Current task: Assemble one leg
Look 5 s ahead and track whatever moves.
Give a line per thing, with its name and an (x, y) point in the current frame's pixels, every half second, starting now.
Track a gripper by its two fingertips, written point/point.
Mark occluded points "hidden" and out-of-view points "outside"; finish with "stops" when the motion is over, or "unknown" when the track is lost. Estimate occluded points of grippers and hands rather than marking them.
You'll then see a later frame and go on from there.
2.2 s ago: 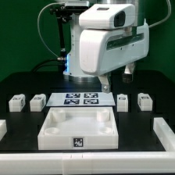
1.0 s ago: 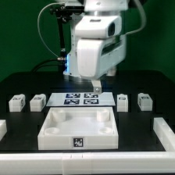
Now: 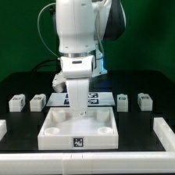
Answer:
white square tabletop: (79, 128) (86, 130) (92, 131) (124, 136) stops
gripper: (81, 116)/(81, 110) (81, 113)/(81, 112) (89, 116)/(89, 115) (120, 121)/(120, 120) (120, 123)/(119, 122) (120, 128)/(118, 118) (120, 129)/(118, 117) (123, 101)/(125, 94) (139, 90)/(153, 85) (141, 93)/(164, 89) (138, 93)/(161, 90)

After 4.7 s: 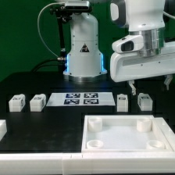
white table leg with tags: (145, 102) (145, 102) (145, 102) (145, 102) (146, 102) (146, 99) (145, 78) (150, 74) (156, 77) (154, 95) (154, 112)
gripper: (139, 94)/(163, 91) (138, 93)/(161, 91) (138, 97)/(161, 95) (135, 101)/(158, 101) (141, 101)/(152, 101) (141, 100)/(151, 101) (138, 74)/(149, 73) (139, 75)/(151, 73) (147, 70)/(161, 68) (141, 79)/(156, 77) (144, 110)/(159, 108)

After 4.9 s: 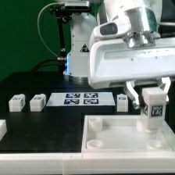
white table leg with tags: (153, 110) (158, 119) (158, 124) (158, 126) (158, 126) (158, 126) (158, 126) (158, 126) (158, 126) (160, 128) (161, 128)
gripper: (144, 104)/(159, 103) (149, 115)/(164, 113) (150, 118)/(164, 116) (149, 123)/(164, 120) (141, 125)/(171, 120) (139, 122)/(172, 117) (143, 115)/outside (143, 120)/outside (150, 119)/(168, 117) (150, 118)/(164, 121) (156, 117)/(162, 123)

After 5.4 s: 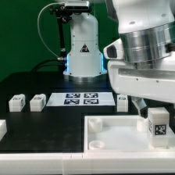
gripper: (148, 118)/outside (140, 126)/outside (151, 124)/(169, 124) (152, 121)/(163, 127) (154, 121)/(164, 128) (140, 122)/(173, 126) (140, 125)/(173, 122) (151, 122)/(166, 124) (157, 120)/(160, 127) (153, 119)/(171, 130) (141, 123)/outside

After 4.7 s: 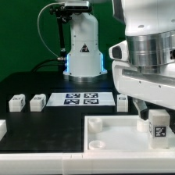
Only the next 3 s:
white square tabletop: (126, 137) (126, 137) (126, 136) (126, 133) (124, 130) (123, 133) (122, 136)
white table leg with tags: (159, 129) (159, 129) (160, 129) (160, 129) (157, 129) (155, 129) (153, 129)
gripper: (148, 119)/outside (141, 124)/outside (150, 123)/(168, 126) (155, 120)/(160, 127) (155, 120)/(152, 127) (155, 117)/(152, 131) (165, 102)/(165, 117)

